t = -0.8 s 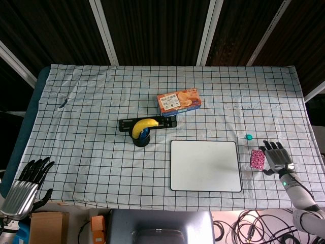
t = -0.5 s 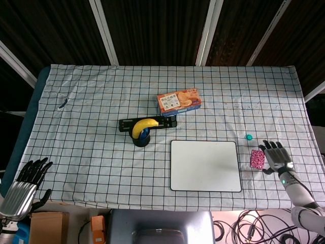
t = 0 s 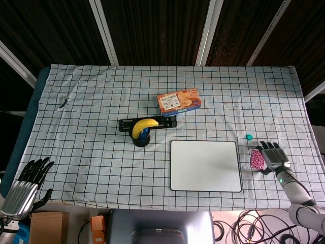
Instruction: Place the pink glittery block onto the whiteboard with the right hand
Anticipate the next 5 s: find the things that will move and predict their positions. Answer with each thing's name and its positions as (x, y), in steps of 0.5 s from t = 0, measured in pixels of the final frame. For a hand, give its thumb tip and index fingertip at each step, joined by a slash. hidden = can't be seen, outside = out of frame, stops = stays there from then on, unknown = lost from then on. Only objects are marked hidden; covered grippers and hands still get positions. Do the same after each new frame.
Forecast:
pink glittery block: (257, 159) (258, 160) (259, 159) (226, 158) (214, 161) stops
small teal round cap: (249, 137) (249, 138) (249, 138) (249, 138) (249, 138) (249, 138) (249, 138) (249, 138) (248, 138) (245, 137) (229, 145)
right robot hand: (259, 170)/(256, 148) (259, 170)/(255, 148) (259, 167)/(257, 149) (228, 166)/(222, 148) (219, 169)/(211, 148) (235, 154)/(231, 136) (251, 141)/(250, 125) (250, 143)/(249, 130) (249, 143)/(248, 132) (245, 142)/(245, 132) (230, 149)/(228, 139)

